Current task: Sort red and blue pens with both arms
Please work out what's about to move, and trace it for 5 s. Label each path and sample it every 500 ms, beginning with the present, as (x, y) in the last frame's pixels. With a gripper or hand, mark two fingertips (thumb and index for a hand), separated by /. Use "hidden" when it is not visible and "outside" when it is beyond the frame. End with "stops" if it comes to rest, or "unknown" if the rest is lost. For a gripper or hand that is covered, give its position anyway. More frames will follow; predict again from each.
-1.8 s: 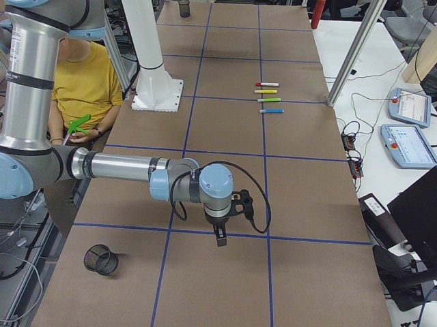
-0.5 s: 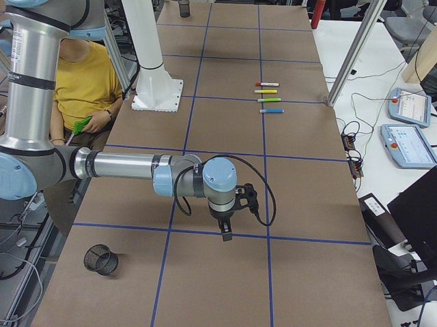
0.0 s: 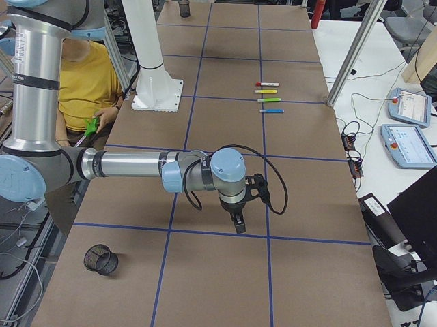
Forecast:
hand on the right: (94, 115)/(97, 131) (100, 118)/(102, 130) (105, 121)/(106, 129) (107, 114)/(106, 122) (109, 108)/(106, 115) stops
robot's left gripper: outside outside (260, 6)/(258, 9) (257, 30)/(256, 34) (251, 51)/(251, 58) (256, 63)/(255, 72) (260, 72)/(259, 81) (261, 73)/(259, 82) (260, 74)/(259, 82) (260, 75)/(259, 83) (260, 79)/(259, 85)
robot's right gripper: (232, 205)/(239, 228) (246, 193)/(253, 216) (261, 169)/(266, 190) (265, 155)/(270, 173) stops

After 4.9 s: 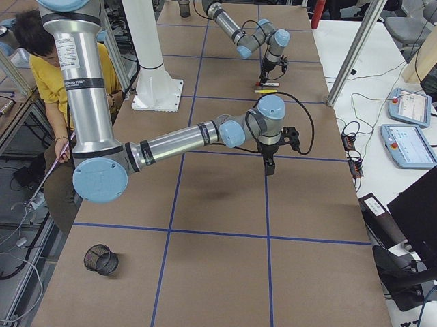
white pen with red cap: (267, 84) (267, 84) (267, 84) (267, 84) (267, 84) (268, 84) (268, 80) (264, 65) (255, 39) (247, 14) hidden
green-handled reacher tool: (55, 166) (55, 165) (55, 165) (55, 164) (56, 164) (55, 165) (56, 167) (58, 168) (60, 170) stops
hand on the left: (68, 155)/(66, 161) (68, 155)/(66, 160) (68, 154)/(66, 159) (68, 155)/(66, 159) (69, 157)/(67, 162) (68, 154)/(65, 160) (68, 155)/(66, 160) (68, 158)/(67, 164) (69, 164)/(67, 170) (69, 170)/(68, 176) (68, 169)/(67, 176)
robot's left gripper: (260, 78)/(259, 85) (259, 81)/(258, 85) (258, 82)/(258, 85) (258, 82)/(258, 85) (258, 82)/(258, 85) (258, 83)/(258, 85) (259, 80)/(259, 82) (256, 65)/(256, 67) (250, 36)/(249, 37) (240, 9)/(238, 10) outside

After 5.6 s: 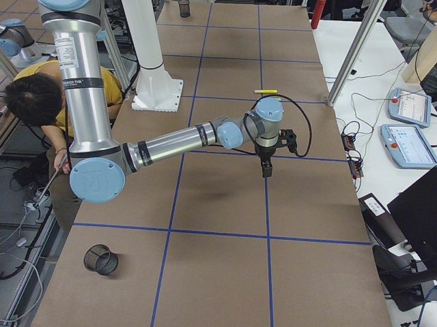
hand on the left: (67, 166)/(66, 172) (67, 162)/(66, 168) (67, 158)/(65, 164) stops

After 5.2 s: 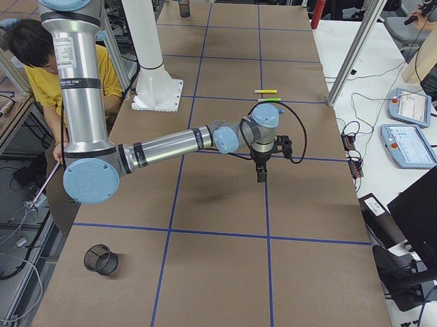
green-handled reacher tool: (56, 166) (56, 163) (55, 160) (56, 160) (57, 160) (56, 160) (56, 160) (56, 159) (57, 158) stops
hand on the right: outside outside (103, 99)/(100, 108) (103, 101)/(100, 109) (103, 102)/(100, 110) (103, 102)/(100, 110) (103, 102)/(100, 110) (103, 102)/(100, 110) (97, 105)/(94, 113) (91, 107)/(88, 116) (89, 100)/(83, 108)
robot's right gripper: (257, 163)/(260, 181) (257, 162)/(260, 181) (257, 162)/(260, 180) (256, 162)/(260, 180) (256, 162)/(260, 181) (256, 162)/(260, 180) (256, 163)/(260, 181) (258, 161)/(261, 180) (265, 150)/(268, 168) (269, 124)/(269, 141) (263, 103)/(262, 117)

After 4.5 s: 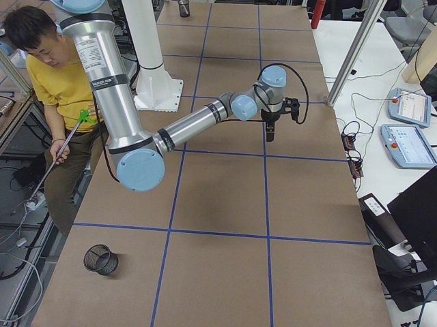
hand on the right: (91, 108)/(88, 116) (89, 100)/(83, 108) (91, 102)/(84, 111) (90, 102)/(84, 111) (88, 99)/(83, 107) (85, 96)/(81, 103) (73, 92)/(74, 101) (75, 94)/(78, 102) (78, 96)/(82, 103) (80, 97)/(85, 104) (80, 97)/(86, 104)
robot's right gripper: (269, 125)/(269, 142) (263, 104)/(262, 118) (267, 91)/(265, 103) (272, 89)/(271, 100) (273, 94)/(274, 104) (269, 99)/(270, 109) (265, 101)/(265, 110) (263, 106)/(263, 111) (263, 108)/(263, 113) stops

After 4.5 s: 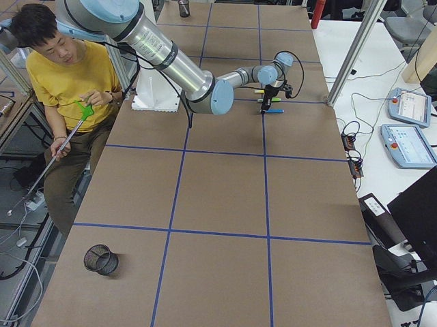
blue pen: (272, 111) (273, 110) (274, 109) (275, 105) (277, 98) (277, 93) (276, 95) (271, 99) (252, 114) (231, 133) (202, 163)
hand on the right: (80, 97)/(85, 104) (80, 97)/(86, 104) (80, 96)/(86, 103) (83, 96)/(87, 103) (91, 97)/(92, 105) (95, 97)/(94, 105) (92, 95)/(90, 102) (89, 94)/(87, 99) (88, 94)/(84, 99) (92, 94)/(87, 100) (99, 93)/(95, 100)
robot's right gripper: (262, 109)/(262, 113) (262, 110)/(262, 114) (262, 111)/(262, 113) (266, 104)/(266, 106) (266, 96)/(266, 98) (267, 91)/(268, 93) (262, 94)/(263, 97) (260, 100)/(261, 103) (242, 115)/(244, 117) (217, 140)/(220, 142) (190, 166)/(193, 168)

